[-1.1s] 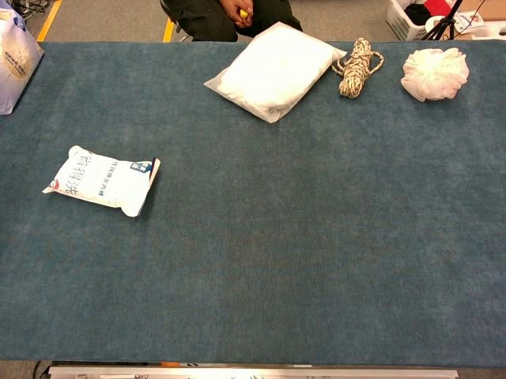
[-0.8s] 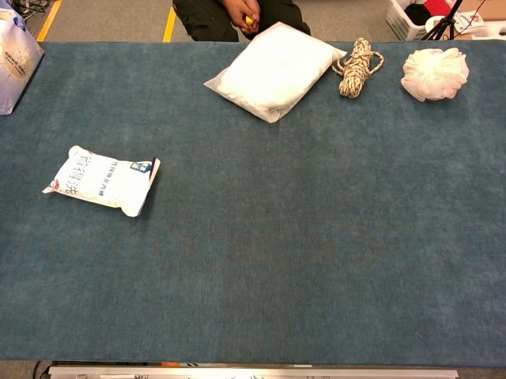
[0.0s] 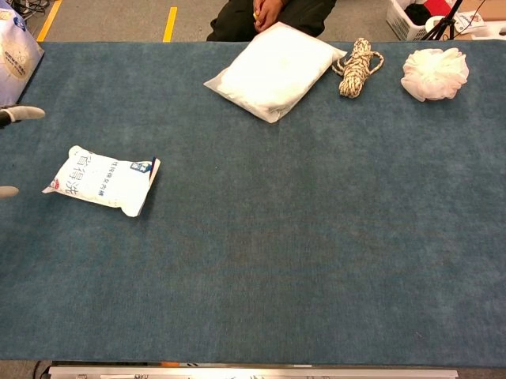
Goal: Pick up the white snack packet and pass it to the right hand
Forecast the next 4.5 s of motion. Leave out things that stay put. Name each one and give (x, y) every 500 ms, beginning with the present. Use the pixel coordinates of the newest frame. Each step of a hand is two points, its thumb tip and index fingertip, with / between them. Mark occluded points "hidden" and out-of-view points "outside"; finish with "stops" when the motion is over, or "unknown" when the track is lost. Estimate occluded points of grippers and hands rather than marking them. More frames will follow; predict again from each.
white snack packet: (105, 181) (105, 181) (105, 181) (108, 180) (116, 173) (129, 149) (170, 137) (200, 132) (205, 133) (199, 130)
left robot hand: (17, 191)/(44, 114) (57, 193)/(91, 129) (63, 199)/(102, 144) (72, 199)/(104, 154) (84, 190)/(106, 150) (98, 175)/(117, 127) (135, 170)/(155, 117) (164, 170)/(186, 114) (172, 170)/(194, 115) (174, 170)/(195, 117)
right robot hand: outside outside outside outside outside outside (394, 126)/(356, 11) (293, 146)/(218, 47) (252, 145)/(183, 74) (225, 128)/(184, 90)

